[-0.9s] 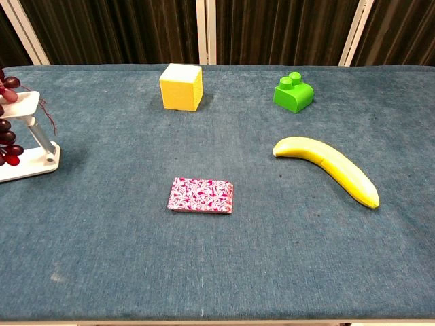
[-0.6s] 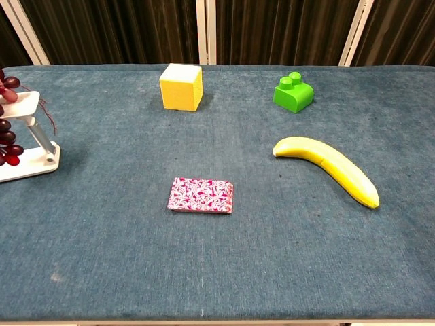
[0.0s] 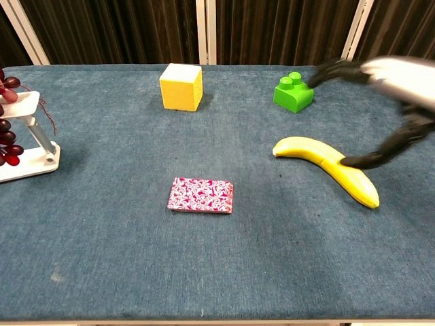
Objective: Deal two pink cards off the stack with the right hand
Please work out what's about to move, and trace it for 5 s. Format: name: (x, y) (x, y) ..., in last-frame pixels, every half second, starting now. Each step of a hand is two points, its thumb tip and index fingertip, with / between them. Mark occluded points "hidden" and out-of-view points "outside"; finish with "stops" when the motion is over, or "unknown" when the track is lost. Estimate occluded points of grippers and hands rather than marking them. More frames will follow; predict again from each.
pink patterned card: (200, 194) (200, 194) (200, 194) (200, 194) (202, 189) (211, 163) (226, 143) (234, 139) stops
right robot hand: (341, 162)/(308, 85) (238, 208)/(215, 154) (203, 218)/(190, 171) (202, 215)/(192, 175) (204, 209)/(195, 173) (217, 183)/(207, 147) (232, 159)/(223, 129) (238, 151)/(227, 122) (230, 175)/(214, 141) (217, 205)/(199, 168) (210, 213)/(194, 179)

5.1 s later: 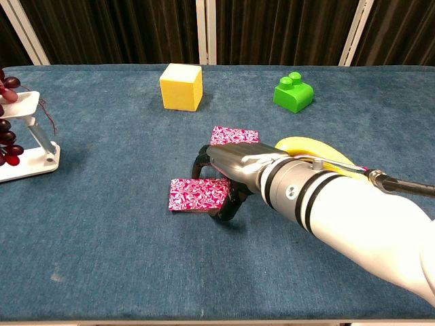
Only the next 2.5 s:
pink patterned card: (200, 194) (198, 186) (268, 168) (299, 185) (294, 188) (294, 188)
right robot hand: (209, 213)/(194, 179) (207, 204)/(196, 171) (281, 185)/(263, 152) (314, 200)/(292, 164) (328, 179)/(302, 133) (382, 124)/(355, 63)

